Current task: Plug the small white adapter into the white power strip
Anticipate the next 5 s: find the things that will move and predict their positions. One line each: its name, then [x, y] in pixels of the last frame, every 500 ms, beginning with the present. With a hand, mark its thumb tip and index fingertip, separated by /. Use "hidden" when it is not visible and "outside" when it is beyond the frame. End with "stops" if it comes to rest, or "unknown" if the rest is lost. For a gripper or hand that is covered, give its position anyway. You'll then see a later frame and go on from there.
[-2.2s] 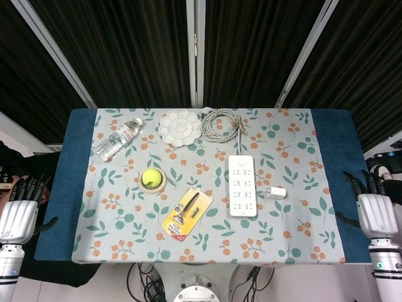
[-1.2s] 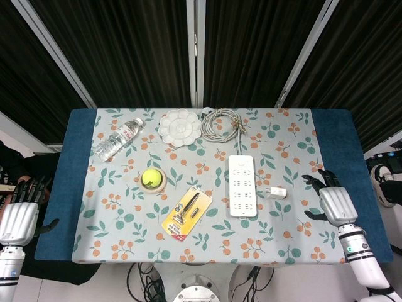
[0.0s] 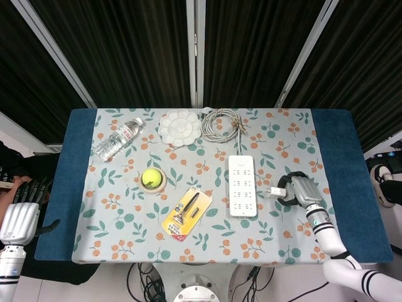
small white adapter: [276, 193] [281, 189] [293, 183] [287, 184] [281, 186] stops
right robot hand: [278, 199]/[280, 187] [286, 195]/[286, 183] [300, 190]/[295, 177] [290, 190]/[284, 178] [285, 191]/[280, 179] [284, 192]/[278, 179] [284, 192]/[277, 176] [284, 192]/[281, 174] [284, 191]/[285, 171] [281, 193]/[282, 176] [280, 189]/[282, 177]

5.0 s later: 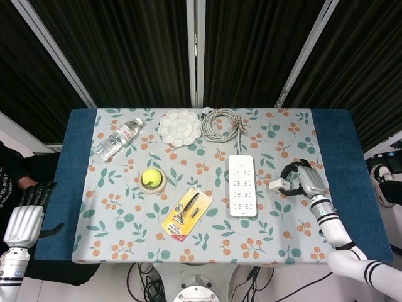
small white adapter: [280, 186] [279, 184] [275, 179] [262, 176] [247, 178] [244, 178] stops
right robot hand: [280, 189]/[282, 177] [277, 188]/[280, 177] [273, 184]/[274, 172] [259, 182]/[257, 170] [245, 184]/[241, 173] [242, 184]/[239, 173] [241, 185]/[238, 174] [240, 186]/[237, 174] [242, 184]/[236, 170] [245, 181]/[235, 165] [246, 176]/[239, 165]

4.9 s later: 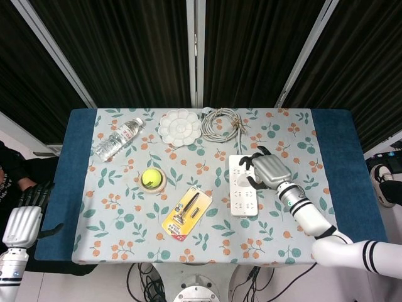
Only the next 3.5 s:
right robot hand: [248, 177]/[240, 164] [237, 169]/[234, 167] [231, 167]/[229, 166] [228, 171]/[226, 169] [225, 173]/[223, 172] [225, 174]/[222, 172] [239, 170]/[236, 168] [264, 168]/[261, 166]

